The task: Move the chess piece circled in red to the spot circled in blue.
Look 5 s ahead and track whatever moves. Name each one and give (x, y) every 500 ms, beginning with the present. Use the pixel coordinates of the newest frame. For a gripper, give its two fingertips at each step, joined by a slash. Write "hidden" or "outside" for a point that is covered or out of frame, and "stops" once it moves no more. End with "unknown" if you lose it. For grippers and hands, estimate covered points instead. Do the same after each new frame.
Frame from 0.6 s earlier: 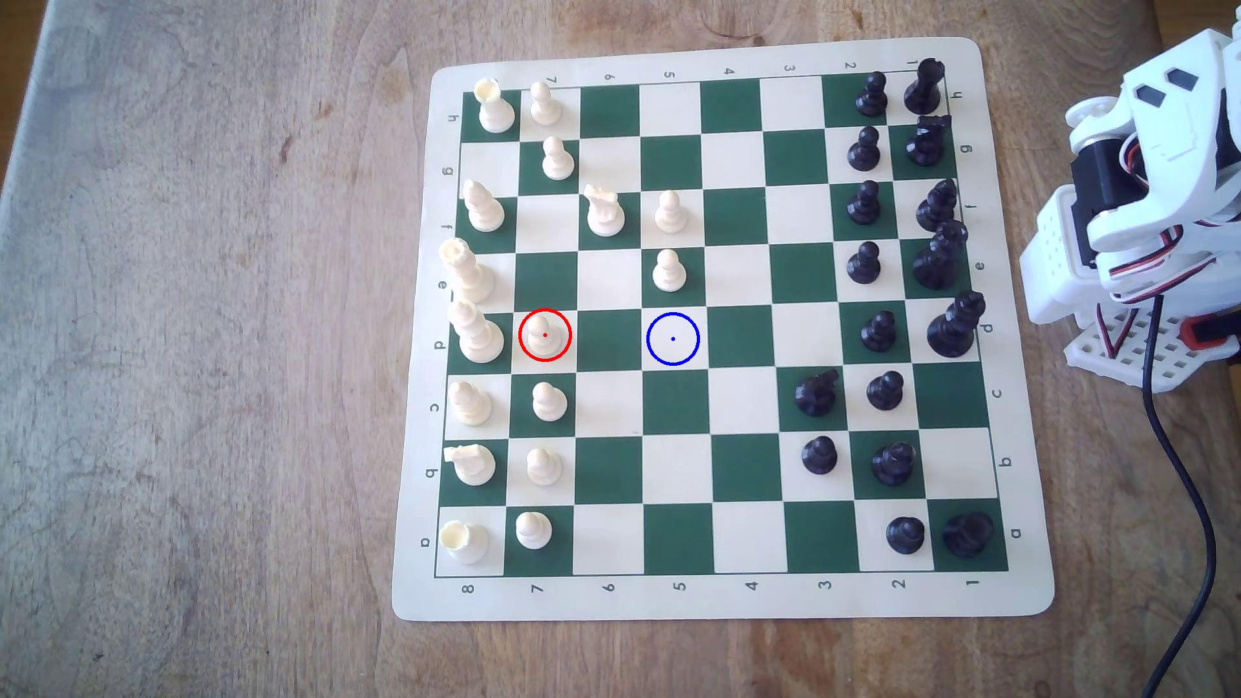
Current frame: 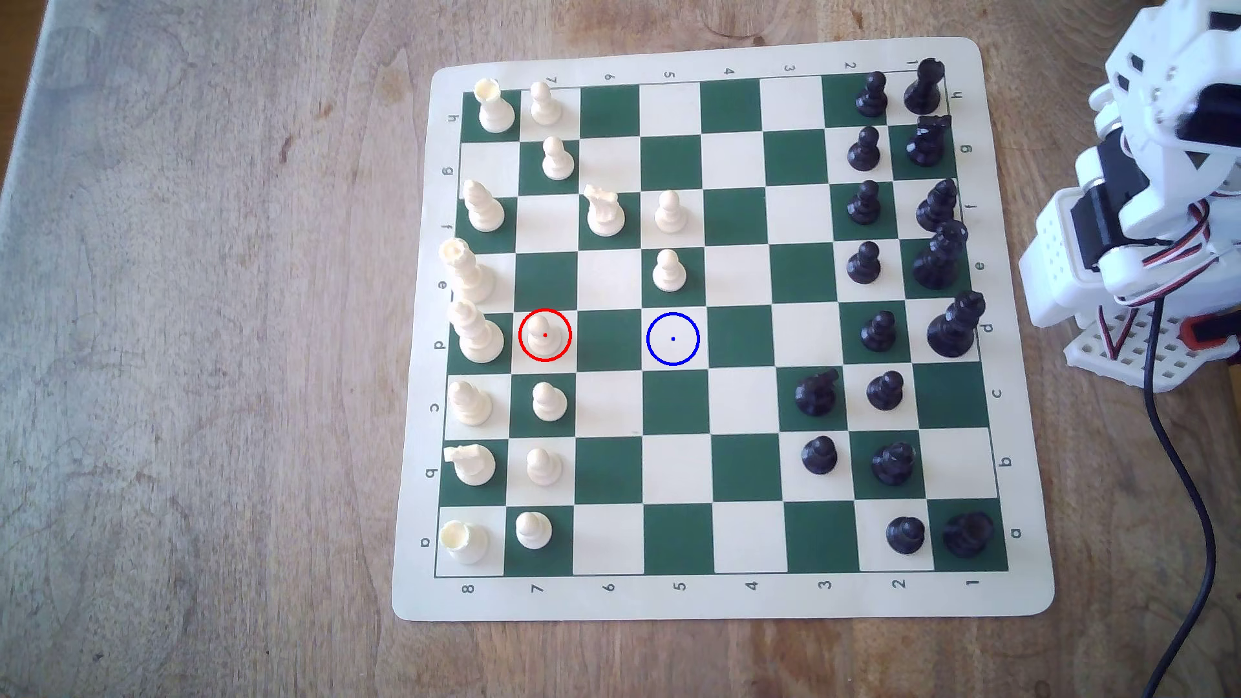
gripper: outside (812, 10)/(812, 14) (672, 151)/(673, 166) (617, 220)/(619, 235) (563, 245)/(564, 271) (534, 275)/(534, 300) (521, 300)/(520, 325) (527, 307)/(525, 331) (528, 320)/(526, 345) (528, 327)/(526, 352) (528, 326)/(528, 336)

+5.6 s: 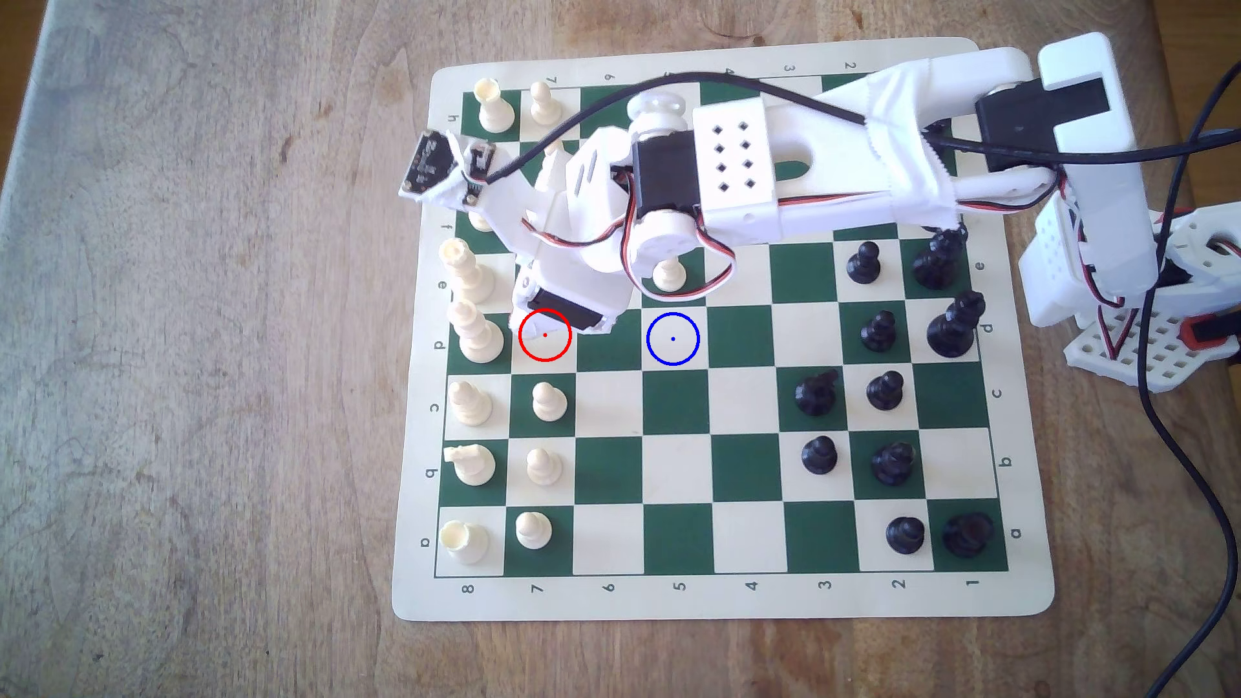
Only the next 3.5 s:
white pawn: (537, 316) (609, 306) (650, 314) (671, 325) (673, 335) stops
gripper: (515, 308)/(515, 319) (593, 295)/(593, 306) (667, 303)/(668, 314) (653, 310)/(653, 321) (656, 320)/(656, 331) (655, 323)/(656, 335) (670, 321)/(672, 349) (746, 288)/(749, 321)

